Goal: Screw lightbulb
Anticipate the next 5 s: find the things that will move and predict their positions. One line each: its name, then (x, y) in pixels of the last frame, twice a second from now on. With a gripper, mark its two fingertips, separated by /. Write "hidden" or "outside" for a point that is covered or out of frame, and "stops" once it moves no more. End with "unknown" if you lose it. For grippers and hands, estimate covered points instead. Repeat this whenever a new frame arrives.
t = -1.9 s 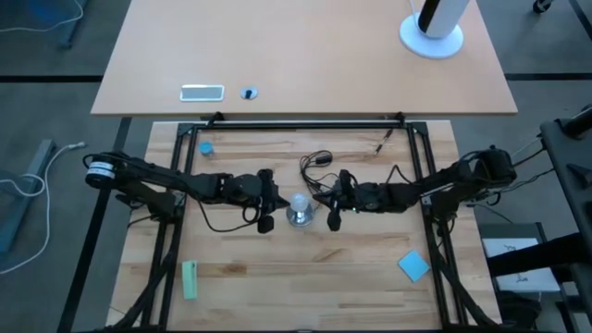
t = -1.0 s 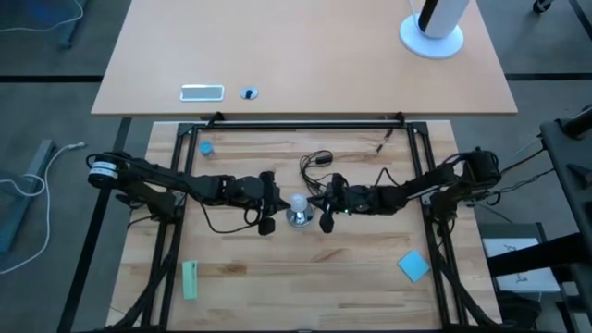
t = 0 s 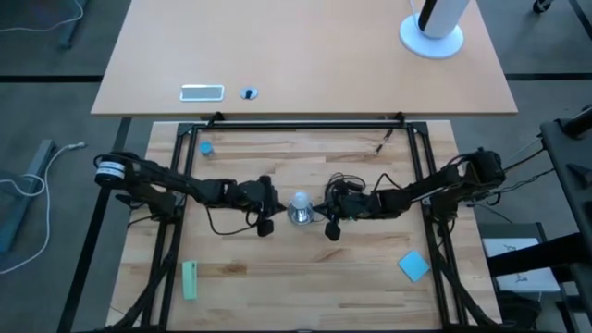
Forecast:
robot's left gripper: (286, 209)/(286, 209) (292, 206)/(292, 209) (297, 202)/(299, 212) (298, 208)/(299, 214) (298, 210)/(298, 213) (297, 207)/(298, 215) (295, 206)/(296, 213) (284, 195)/(284, 195) (292, 184)/(292, 184) (298, 191)/(298, 191) (297, 194)/(297, 194)
robot's right gripper: (313, 210)/(313, 210) (308, 211)/(309, 207) (303, 209)/(307, 195) (299, 208)/(303, 194) (297, 209)/(300, 200) (304, 213)/(308, 198) (312, 211)/(316, 198) (314, 208)/(315, 205) (309, 207)/(309, 207) stops

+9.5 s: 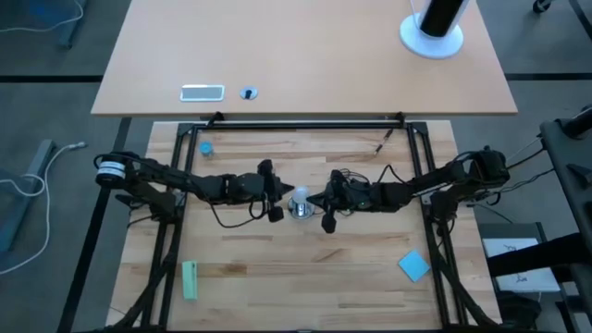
robot's left gripper: (294, 187)/(294, 187) (294, 193)/(294, 193) (294, 190)/(294, 190) (294, 196)/(294, 196) (293, 189)/(293, 189) (295, 201)/(295, 201) (294, 189)/(294, 189) (293, 184)/(293, 184) (295, 190)/(295, 190) (293, 182)/(293, 182) (295, 191)/(295, 191)

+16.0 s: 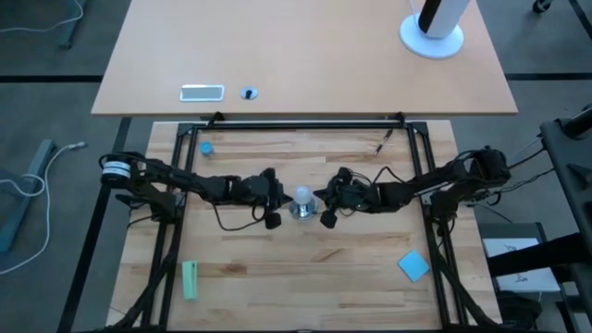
robot's left gripper: (292, 197)/(292, 197) (289, 192)/(289, 192) (295, 187)/(295, 187) (294, 193)/(294, 193) (292, 195)/(292, 195) (292, 185)/(292, 185) (296, 188)/(296, 188) (295, 192)/(295, 192) (290, 191)/(290, 191) (292, 187)/(292, 187) (295, 191)/(295, 191)
robot's right gripper: (314, 194)/(314, 194) (315, 194)/(315, 194) (309, 199)/(309, 199) (310, 195)/(310, 195) (311, 194)/(311, 194) (309, 199)/(309, 199) (309, 198)/(309, 198) (311, 193)/(311, 193) (311, 194)/(311, 194) (307, 204)/(307, 204) (305, 202)/(305, 202)

